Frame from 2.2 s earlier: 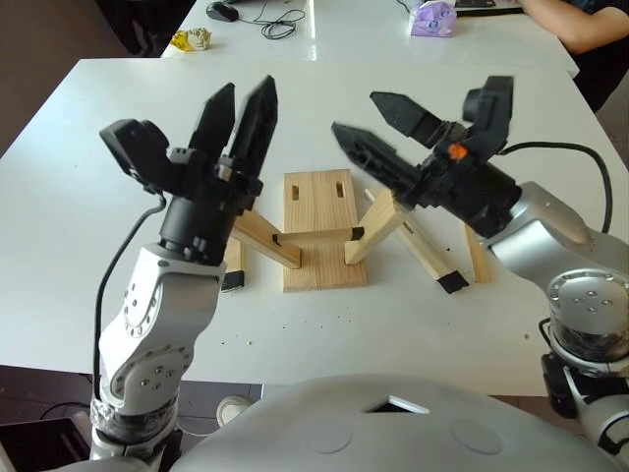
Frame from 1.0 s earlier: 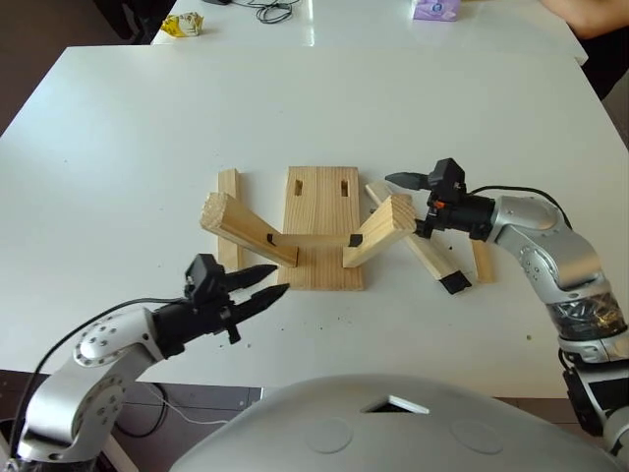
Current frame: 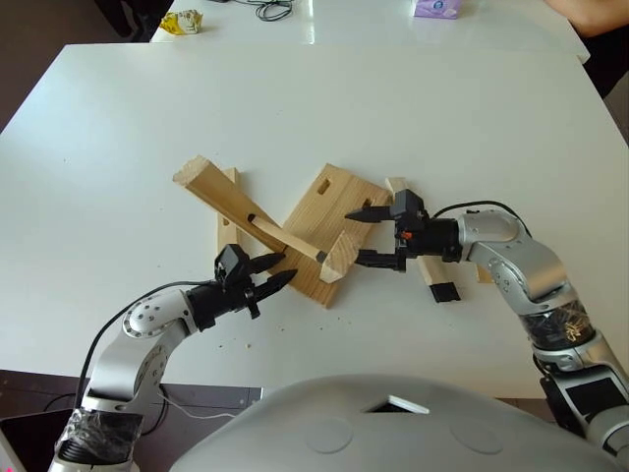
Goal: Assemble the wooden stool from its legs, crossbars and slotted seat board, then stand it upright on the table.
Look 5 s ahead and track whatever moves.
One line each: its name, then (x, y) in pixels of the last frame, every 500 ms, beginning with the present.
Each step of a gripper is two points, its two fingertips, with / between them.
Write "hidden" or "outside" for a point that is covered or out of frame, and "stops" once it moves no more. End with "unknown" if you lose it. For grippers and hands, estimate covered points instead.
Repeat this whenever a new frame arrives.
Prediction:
wooden seat board with attached legs: (300, 229) (293, 218) (286, 207) (282, 199) (282, 194) (304, 193) (326, 193) stops
left gripper: (286, 255)/(298, 269) (276, 255)/(288, 271) (266, 255)/(278, 272) (266, 255)/(278, 274) (284, 256)/(294, 274) (284, 242)/(295, 259) (279, 223)/(291, 238) (269, 200)/(284, 215) (259, 177)/(277, 191) (222, 165)/(249, 166) (179, 155)/(217, 140)
right gripper: (345, 216)/(346, 256) (351, 187)/(349, 225) (358, 157)/(351, 194) (357, 142)/(351, 178) (344, 148)/(347, 184) (356, 175)/(360, 211) (372, 196)/(375, 233) (382, 175)/(378, 213) (393, 153)/(381, 194) (420, 172)/(409, 195) (450, 201)/(444, 203)

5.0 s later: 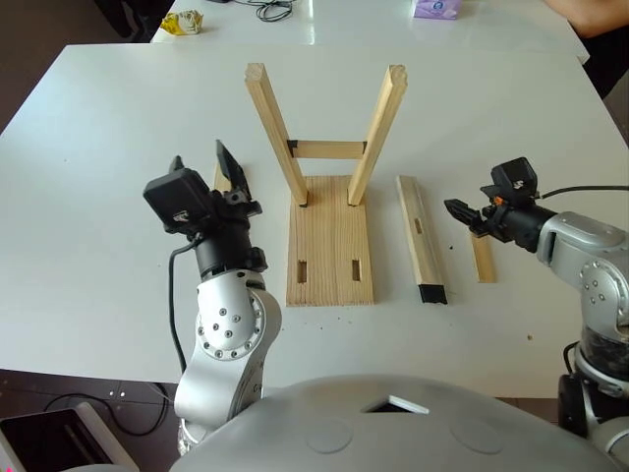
short wooden crossbar: (481, 247) (481, 247) (482, 247) (486, 248) (488, 248) (481, 232) (473, 191) (466, 158) hidden hidden hidden
left gripper: (179, 155)/(217, 140) (143, 150)/(184, 129) (113, 149)/(155, 124) (67, 155)/(111, 125) (11, 166)/(50, 130) (2, 173)/(32, 138) (6, 164)/(44, 140) (10, 156)/(54, 141) outside outside (199, 0)/(230, 2)
right gripper: (450, 201)/(444, 203) (461, 212)/(457, 216) (471, 232)/(468, 238) (482, 259)/(480, 264) (489, 265)/(487, 270) (482, 246)/(479, 250) (470, 206)/(467, 210) (460, 174)/(457, 178) outside outside outside

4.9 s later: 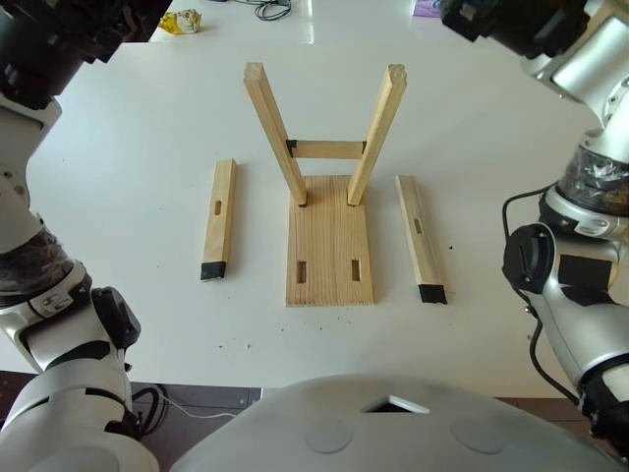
short wooden crossbar: hidden (349, 54) (342, 78) (333, 109) (325, 134) (325, 141) (313, 152) (280, 193) (251, 212) (200, 189) (196, 189)
left gripper: (182, 0)/(216, 0) (268, 0)/(283, 12) (301, 27)/(311, 47) (322, 61)/(329, 88) (337, 91)/(343, 121) (334, 102)/(339, 124) (319, 118)/(323, 136) (287, 168)/(292, 188) (260, 193)/(265, 213) (208, 170)/(215, 189) (202, 170)/(209, 188)
right gripper: outside (362, 78)/(356, 102) (360, 101)/(355, 126) (358, 131)/(354, 157) (356, 156)/(353, 182) (355, 162)/(354, 188) (370, 147)/(372, 178) (436, 88)/(427, 124) (460, 54)/(443, 86) (462, 52)/(439, 81) (460, 46)/(435, 75)

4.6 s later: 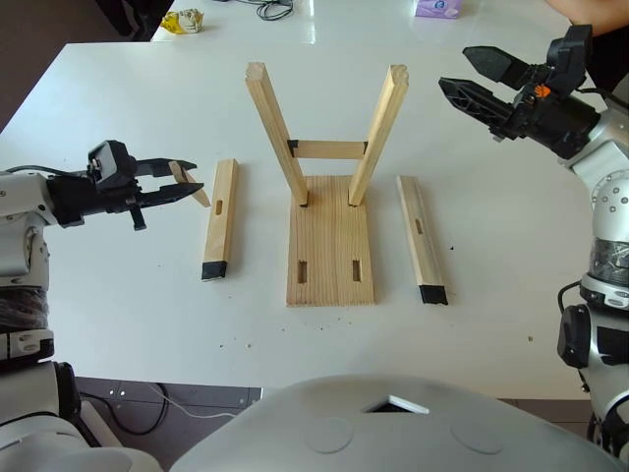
slotted wooden leg with black tip: (220, 220) (220, 220) (230, 227) (241, 239) (241, 243) (239, 246) (242, 252) (243, 255) (240, 243) (242, 238) (241, 237)
short wooden crossbar: (190, 184) (197, 190) (208, 201) (217, 214) (217, 217) (217, 218) (222, 223) (225, 224) (223, 211) (224, 206) (222, 205)
left gripper: (198, 165)/(204, 184) (203, 172)/(211, 189) (214, 183)/(221, 200) (222, 195)/(230, 212) (221, 198)/(228, 215) (222, 200)/(228, 217) (229, 205)/(233, 223) (234, 207)/(236, 225) (235, 195)/(237, 213) (244, 186)/(248, 210) (214, 150)/(230, 171)
right gripper: (463, 51)/(438, 80) (459, 45)/(434, 73) (453, 40)/(429, 68) (449, 43)/(426, 72) (446, 49)/(423, 77) (444, 59)/(420, 85) (442, 75)/(417, 96) (441, 87)/(415, 104) (443, 86)/(415, 102) (449, 96)/(422, 108) (451, 114)/(425, 123)

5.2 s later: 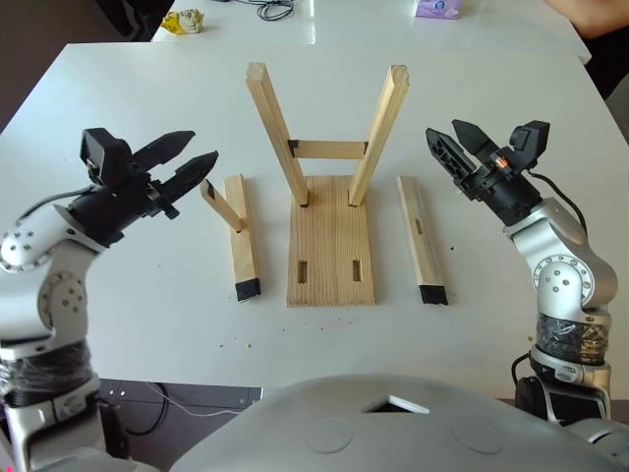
left gripper: (196, 133)/(218, 151) (106, 45)/(146, 39) (146, 123)/(177, 113) (103, 94)/(135, 78) (96, 76)/(130, 59) (105, 71)/(140, 53) (176, 207)/(215, 194) (209, 261)/(243, 252) (232, 263)/(263, 258) (233, 266)/(263, 265) (234, 267)/(260, 266)
right gripper: (452, 121)/(427, 129) (440, 107)/(414, 117) (425, 107)/(401, 119) (415, 114)/(393, 126) (412, 123)/(389, 135) (409, 132)/(387, 144) (458, 166)/(433, 173) (459, 151)/(436, 160) (447, 140)/(424, 151) (444, 147)/(421, 156) (444, 149)/(421, 157)

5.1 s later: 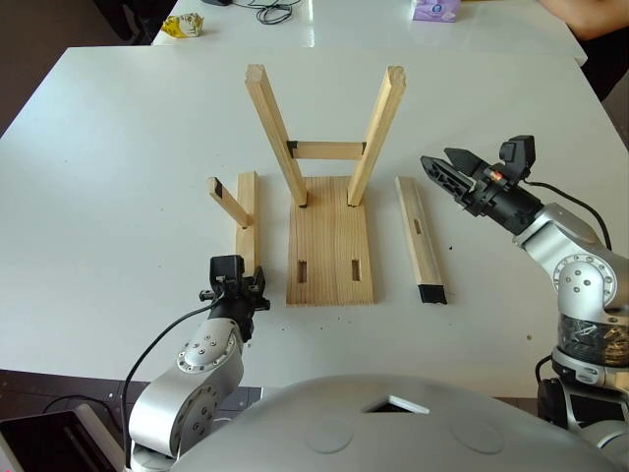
slotted wooden leg with black tip: (247, 234) (244, 235) hidden hidden hidden (332, 6) (354, 18) (368, 37) (376, 44) (380, 42) (383, 41)
short wooden crossbar: (229, 203) (225, 206) hidden hidden hidden hidden hidden (342, 6) (345, 6) (351, 7) (356, 8)
left gripper: (235, 267)/(259, 265) (235, 269)/(258, 267) outside outside outside (285, 59)/(306, 98) (295, 76)/(312, 116) (298, 93)/(315, 133) (292, 94)/(309, 134) (278, 84)/(295, 124) (267, 77)/(285, 116)

